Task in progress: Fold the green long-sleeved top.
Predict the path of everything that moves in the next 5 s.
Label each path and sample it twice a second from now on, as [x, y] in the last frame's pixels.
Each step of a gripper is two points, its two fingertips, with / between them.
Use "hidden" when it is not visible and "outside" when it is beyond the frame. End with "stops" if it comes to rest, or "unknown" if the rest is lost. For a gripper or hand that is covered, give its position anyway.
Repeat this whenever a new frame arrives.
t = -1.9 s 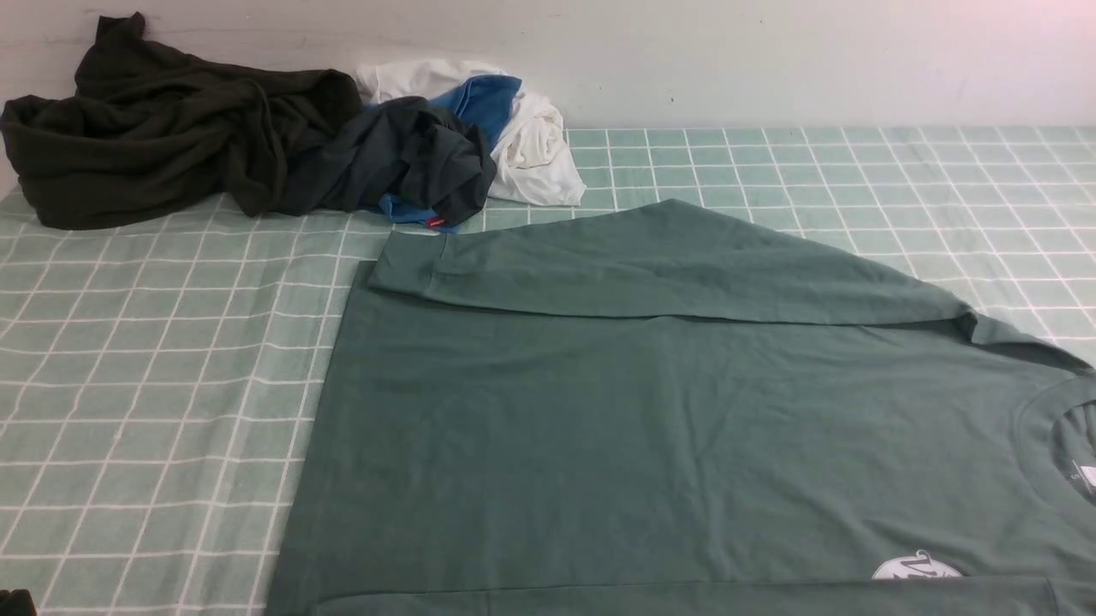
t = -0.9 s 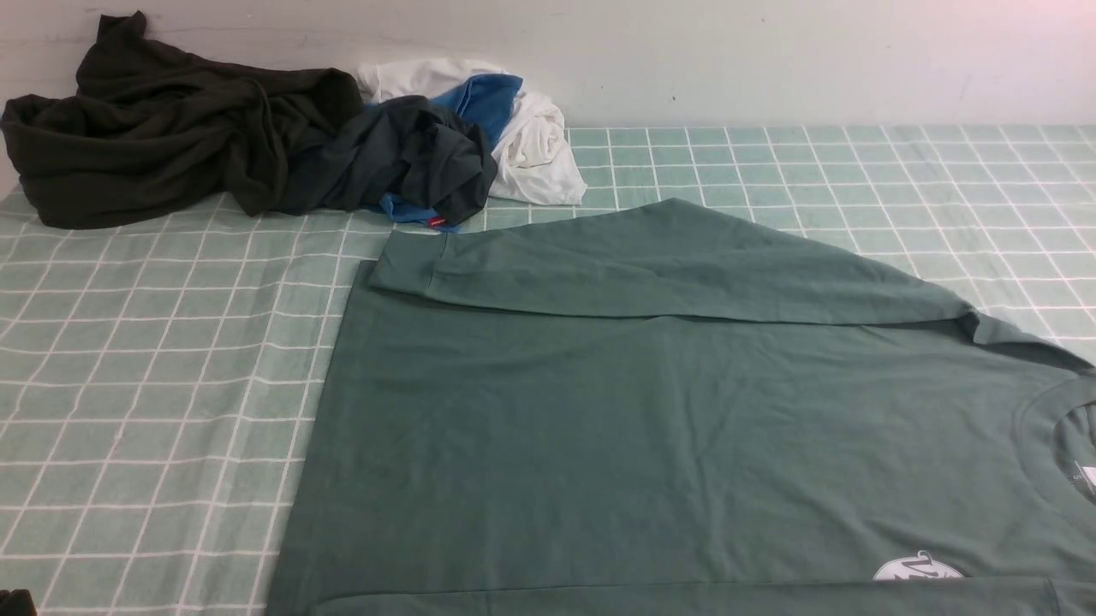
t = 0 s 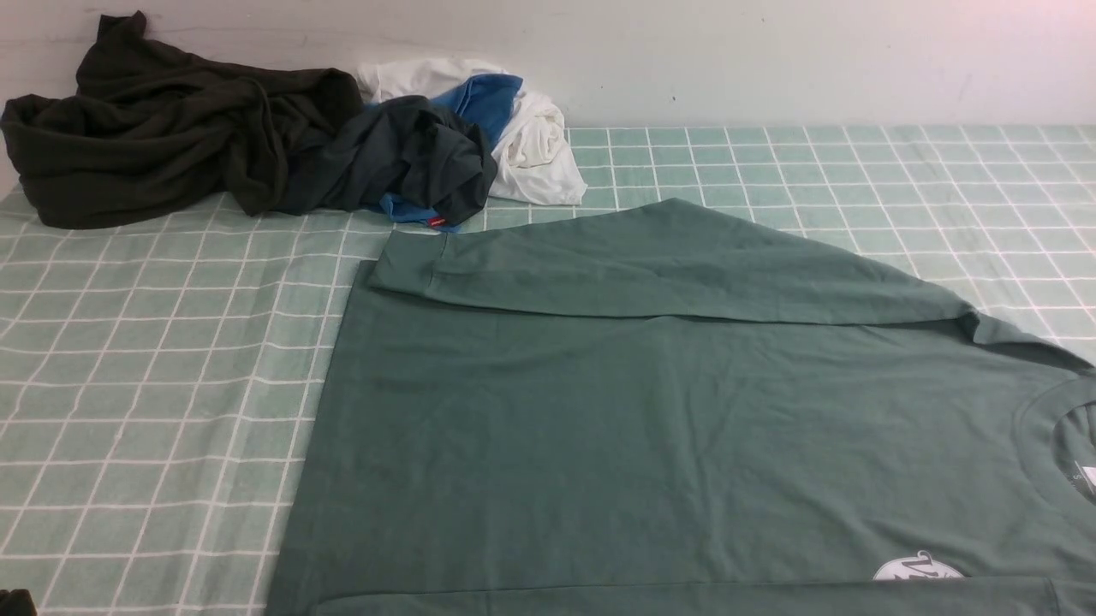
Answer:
robot's left gripper: [23, 611]/[23, 611] [104, 596]/[104, 596] [82, 563]/[82, 563] outside [192, 567]/[203, 579] [304, 584]/outside outside [379, 349]/[381, 352] [393, 328]/[405, 340] [362, 261]/[409, 276] [377, 267]/[422, 279]
robot's right gripper: outside outside outside outside [1008, 584]/[1008, 584] [1014, 589]/[1014, 589] [1009, 580]/[1009, 580] [1040, 543]/[1040, 543] [1071, 522]/[1071, 522] [1023, 395]/[1023, 395] [1000, 394]/[1000, 394]

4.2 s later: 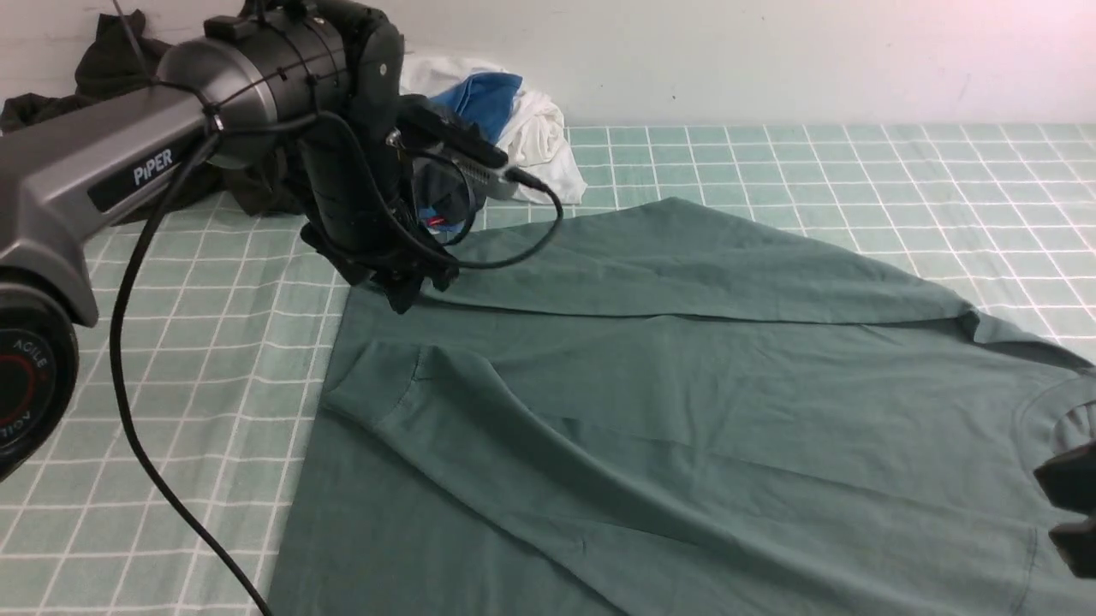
green long-sleeved top: [675, 445] [675, 445] [675, 445] [673, 445] [671, 445] [671, 459] [671, 467] [671, 467] [669, 468] [665, 470] [660, 473]
robot's left gripper: [362, 275]/[401, 300] [379, 272]/[424, 286] [375, 269]/[420, 281] [394, 266]/[397, 267] [380, 164]/[384, 165] [280, 506]/[285, 507] [275, 607]/outside outside outside outside outside
robot's right gripper: [1056, 482]/[1056, 482] [1019, 377]/[1019, 377] [981, 418]/[981, 418] [971, 422]/[971, 422] [1007, 399]/[1007, 399] [1022, 434]/[1022, 434] [1082, 536]/[1082, 536] [1046, 552]/[1046, 552] [1043, 548]/[1043, 548] [1043, 546]/[1043, 546] outside

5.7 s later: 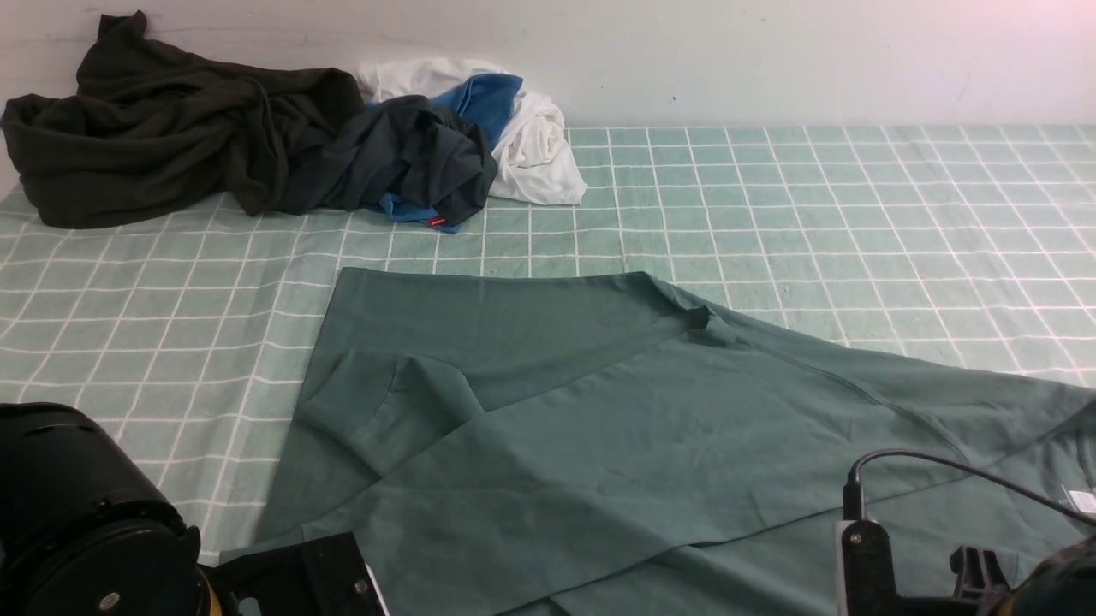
green long-sleeved top: [656, 476] [656, 476] [648, 433] [641, 369] [647, 363] stops
robot's left gripper: outside outside [226, 474]/[227, 476] [301, 235]/[303, 237] [311, 247]/[340, 268] [286, 210]/[315, 228] [338, 258]/[338, 258] [334, 454]/[334, 454] [336, 454]/[336, 454] [336, 454]/[336, 454] [328, 445]/[328, 445]
robot's right gripper: outside outside [932, 451]/[933, 447] [829, 269]/[830, 266] [805, 265]/[836, 245] [660, 324]/[692, 308] [827, 198]/[869, 188] [1064, 263]/outside [1087, 400]/outside [1048, 393]/outside outside

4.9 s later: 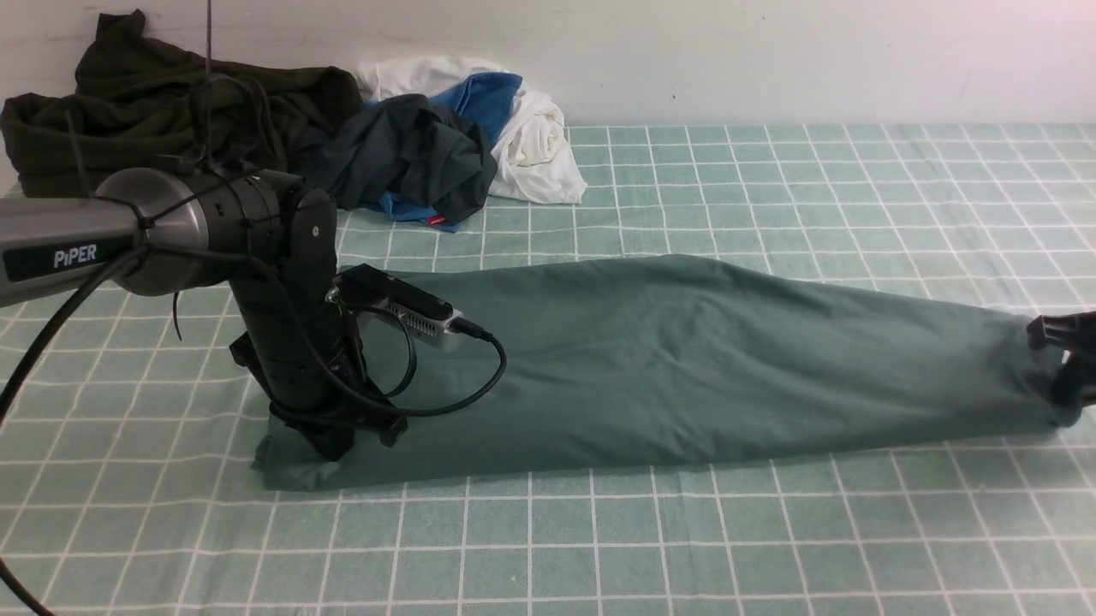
green long-sleeved top: [647, 368] [665, 355] [565, 370] [555, 379] stops
robot's left gripper: [335, 453]/[335, 453] [263, 282]/[263, 282] [47, 250]/[47, 250] [0, 452]/[0, 452] outside outside stops
robot's right gripper: [1066, 396]/[1071, 397] [1028, 117]/[1033, 116] [455, 229]/[459, 227] [386, 279]/[436, 252] [574, 207]/[597, 188] [889, 300]/[889, 300] [1011, 408]/[1011, 408] [1024, 340]/[1024, 340] outside outside outside

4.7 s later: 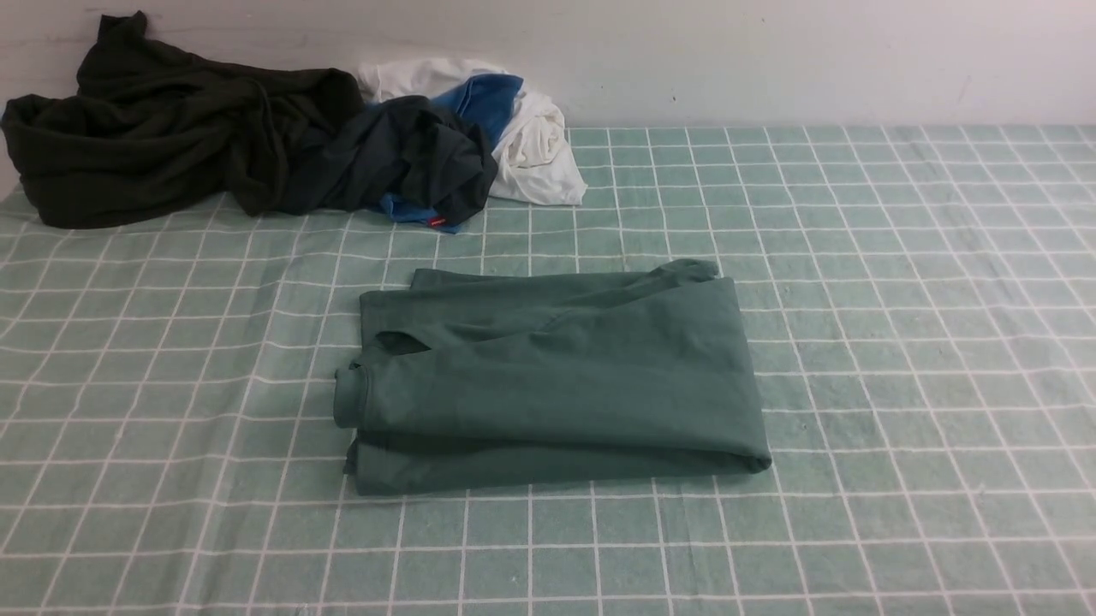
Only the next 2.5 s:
robot's left gripper: outside outside outside [15, 585]/[15, 585] [27, 612]/[27, 612] [27, 612]/[27, 612]

